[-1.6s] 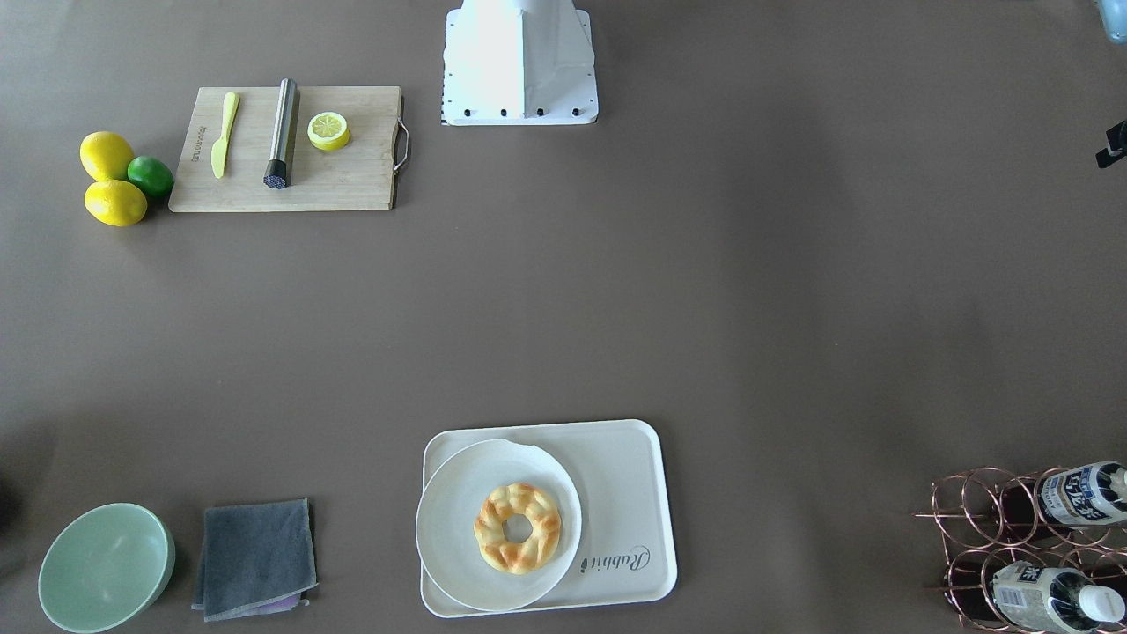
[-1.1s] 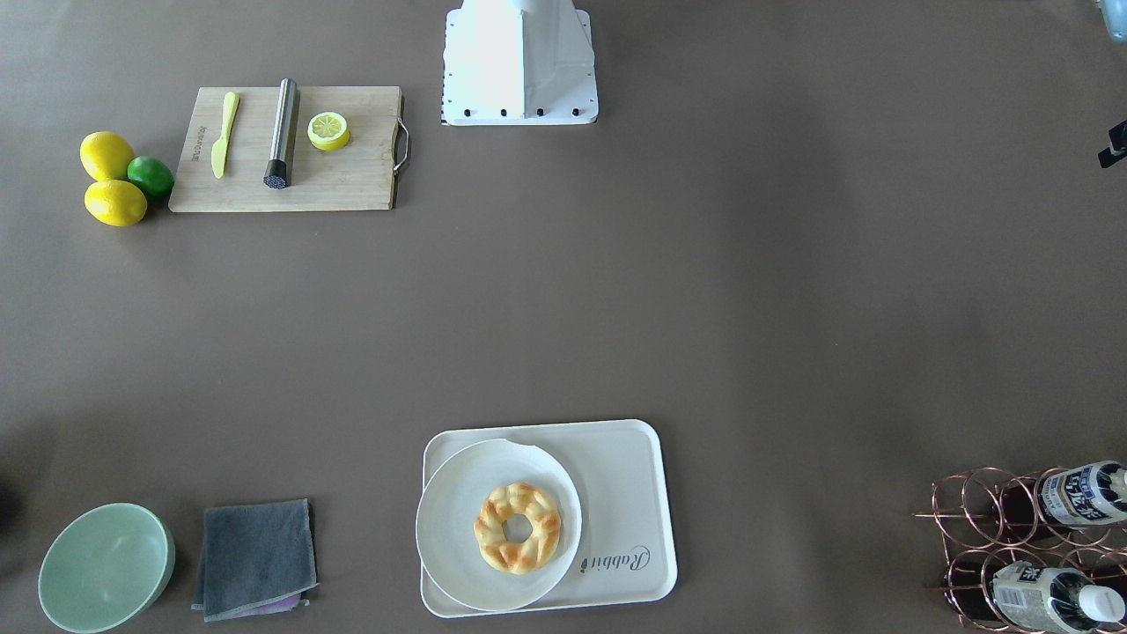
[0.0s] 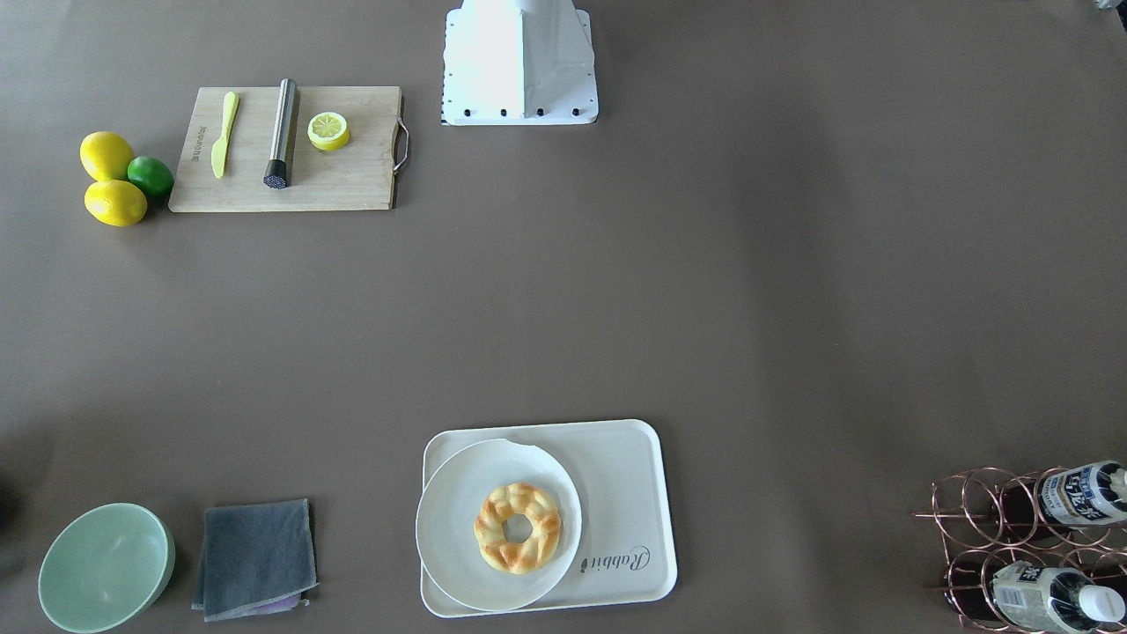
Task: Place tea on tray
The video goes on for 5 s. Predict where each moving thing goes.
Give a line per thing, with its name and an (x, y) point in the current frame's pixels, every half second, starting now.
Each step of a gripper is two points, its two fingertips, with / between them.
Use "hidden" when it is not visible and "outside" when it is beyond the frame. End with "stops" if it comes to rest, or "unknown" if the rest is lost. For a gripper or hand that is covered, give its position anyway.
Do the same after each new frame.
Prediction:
dark tea bottle with white cap: (1067, 498) (1067, 498) (1067, 498) (1067, 498) (1067, 498) (1067, 498) (1067, 498) (1067, 498) (1082, 501) (1087, 463) (1081, 393)
robot's left gripper: outside outside outside outside outside/(1114, 470) outside/(1102, 481) outside/(1103, 481) outside/(1099, 481) outside/(1113, 487) outside outside

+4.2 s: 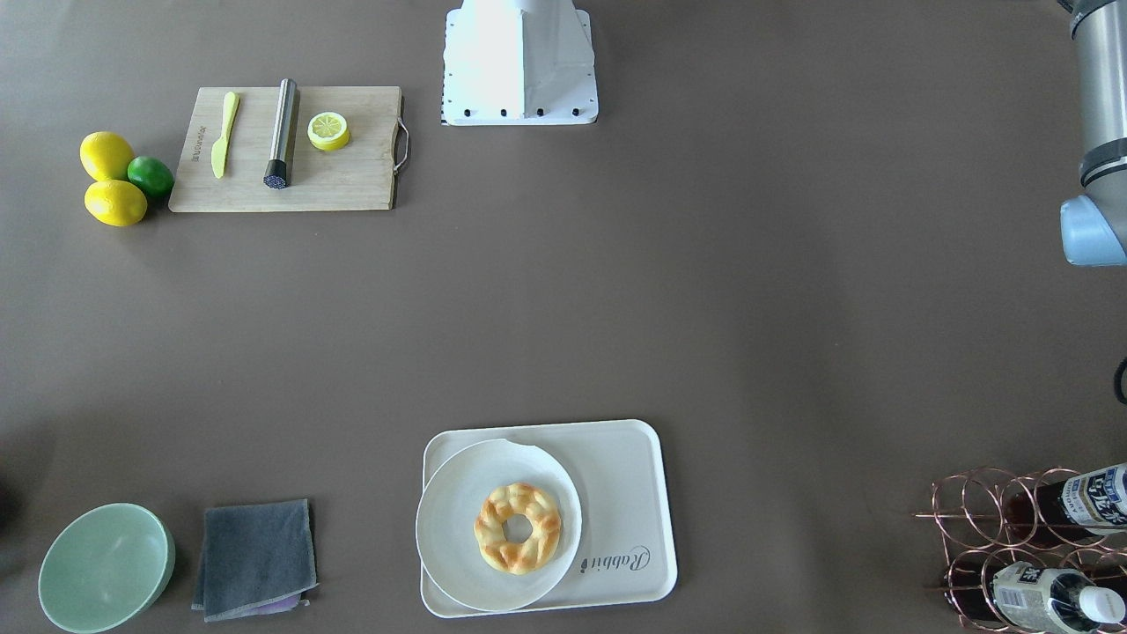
dark tea bottle with white cap: (1090, 502) (1084, 432) (1078, 362) (905, 317) (710, 276) (600, 253) (571, 248) (543, 243) (532, 242) stops
robot's left gripper: outside outside outside (925, 274)/(893, 256) (706, 248)/(679, 230) (580, 209)/(557, 193) (535, 185)/(514, 170) (536, 194)/(515, 181) (537, 204)/(517, 191) stops

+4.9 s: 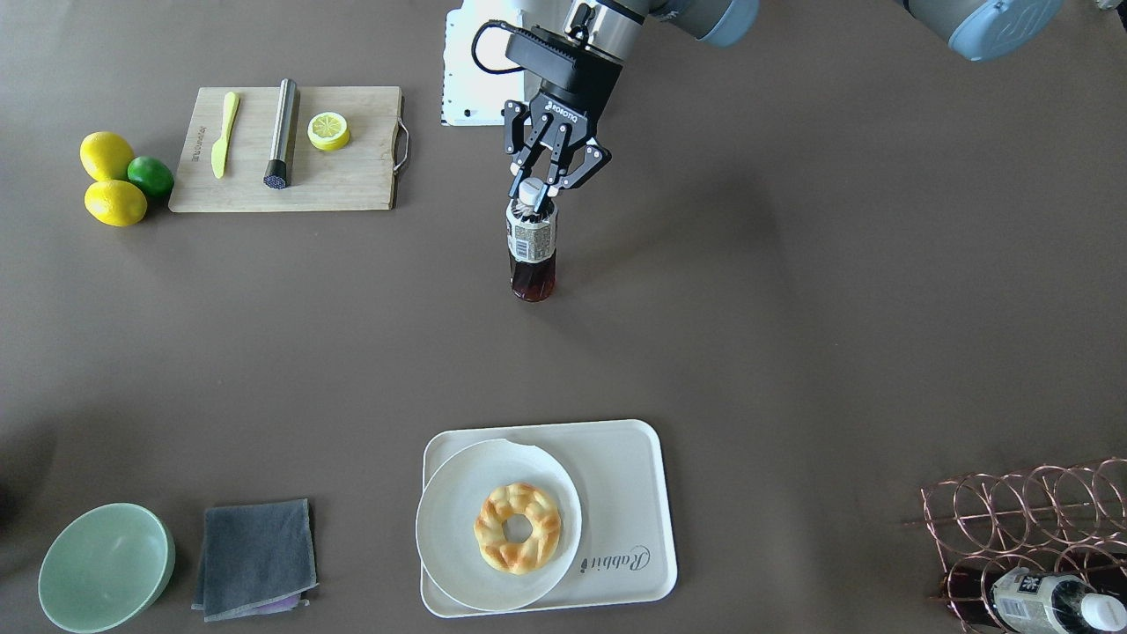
robot's left gripper: (536, 203)/(516, 190) (533, 206)/(514, 193) (530, 202)/(506, 185) (569, 215)/(512, 172) (730, 254)/(663, 211) (1022, 242)/(952, 215) outside/(1091, 201) outside outside stops
robot's right gripper: outside outside outside outside (95, 218)/(15, 279) (337, 204)/(263, 260) (502, 148)/(438, 196) (541, 134)/(482, 172) (542, 168)/(481, 199) (557, 177)/(496, 206) (561, 189)/(505, 217)

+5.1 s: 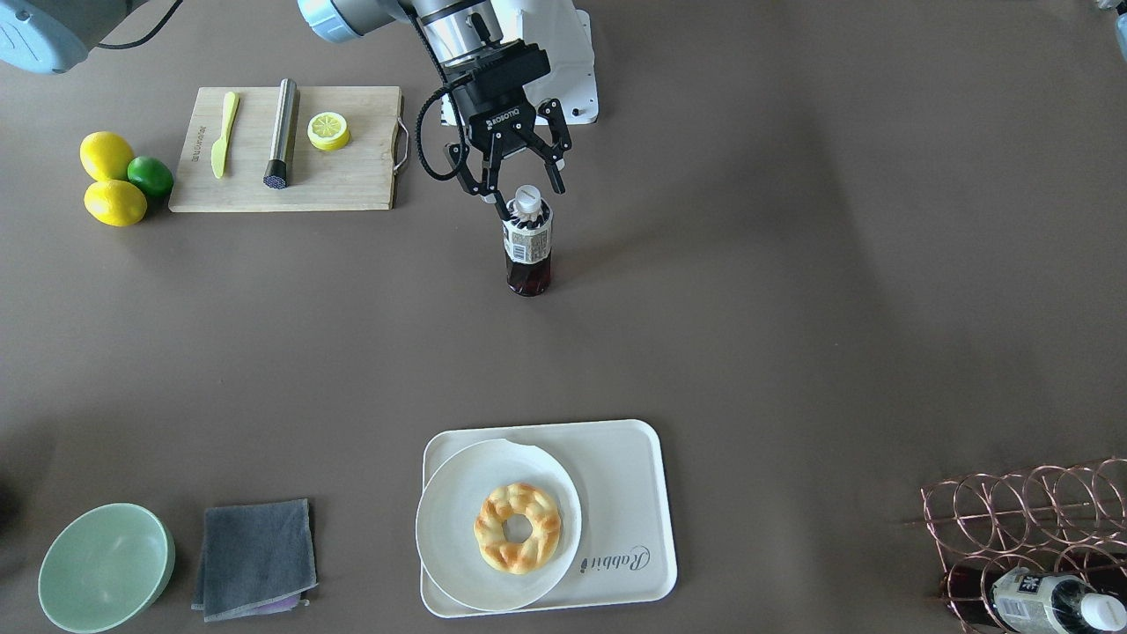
dark tea bottle with white cap: (528, 243) (533, 259) (537, 276) (544, 298) (582, 370) (605, 423) (613, 457) (618, 477) stops
robot's right gripper: (560, 191)/(507, 218) (548, 204)/(525, 216) (549, 209)/(526, 221) (559, 259)/(532, 270) (609, 346)/(580, 355) (636, 405)/(605, 413) (652, 454)/(621, 461) (648, 468)/(618, 475) (678, 455)/(596, 473) (670, 396)/(576, 420) (389, 304)/(293, 312)

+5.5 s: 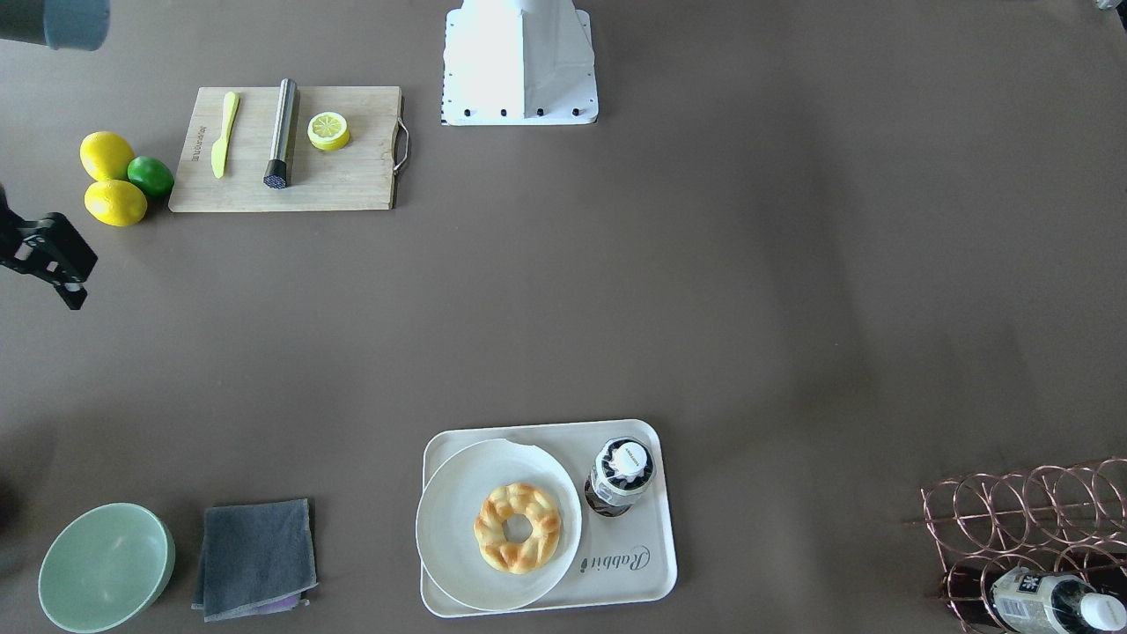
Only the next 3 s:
robot's right gripper: (85, 304)/outside outside outside outside outside outside outside

